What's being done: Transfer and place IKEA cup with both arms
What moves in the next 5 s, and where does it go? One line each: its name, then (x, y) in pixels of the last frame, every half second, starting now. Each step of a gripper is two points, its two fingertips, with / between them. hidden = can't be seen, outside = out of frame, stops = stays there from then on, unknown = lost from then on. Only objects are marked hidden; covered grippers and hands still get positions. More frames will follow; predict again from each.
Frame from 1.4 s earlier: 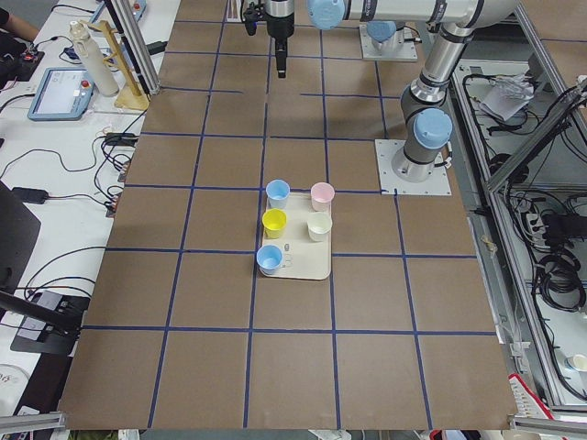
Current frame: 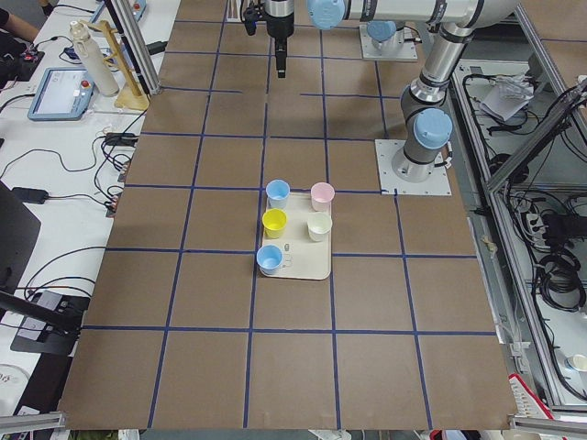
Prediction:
robot's left gripper: (282, 78)/(282, 59) (282, 77)/(282, 58) (286, 66)/(287, 46) (292, 50)/(292, 24) (292, 45)/(292, 15) (286, 46)/(282, 16) (282, 34)/(276, 7) (281, 26)/(274, 1) (283, 28)/(275, 2) (287, 27)/(279, 1) (283, 22)/(276, 0)
robot's right gripper: outside outside outside outside outside/(274, 1) outside outside outside outside/(279, 1) stops

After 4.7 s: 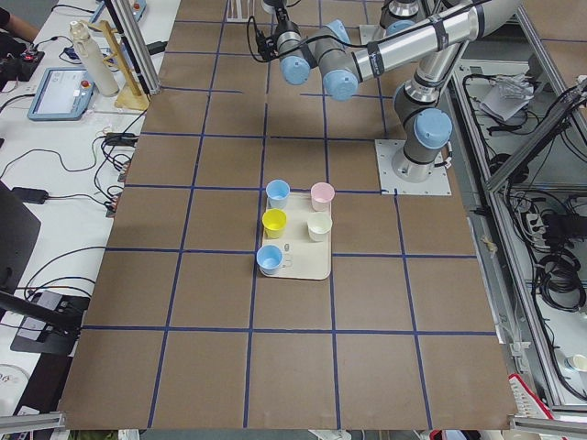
grey plastic cup: (272, 3) (272, 3) (272, 3) (272, 3) (273, 2) (274, 2) hidden hidden hidden hidden (309, 186)
robot's left gripper: (286, 25)/(278, 0) (281, 19)/(276, 2) (280, 15)/(276, 2) (279, 10)/(276, 1) (279, 6)/(278, 4) (279, 5)/(278, 3) (280, 5)/(280, 4) (288, 35)/(288, 34) (292, 82)/(292, 81) (299, 136)/(299, 135) (310, 191)/(310, 190)
robot's right gripper: outside/(278, 3) outside/(278, 3) outside/(278, 3) outside/(278, 3) outside/(279, 3) outside/(278, 7) outside outside outside outside outside

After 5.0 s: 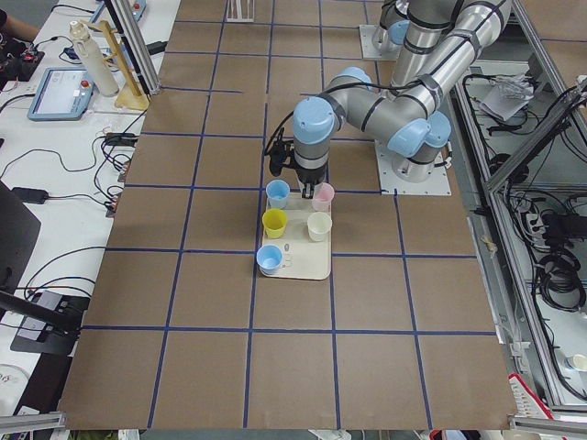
grey plastic cup: (309, 186) hidden hidden hidden hidden (318, 262) stops
robot's left gripper: (310, 191)/(310, 190) (317, 242)/(317, 241) (313, 265)/(314, 264) (314, 271)/(314, 270) (314, 272)/(314, 271) (314, 272)/(314, 271) (315, 272)/(315, 271) (315, 273)/(316, 270) (314, 275)/(317, 267) (304, 273)/(313, 248) (280, 217)/(290, 190)

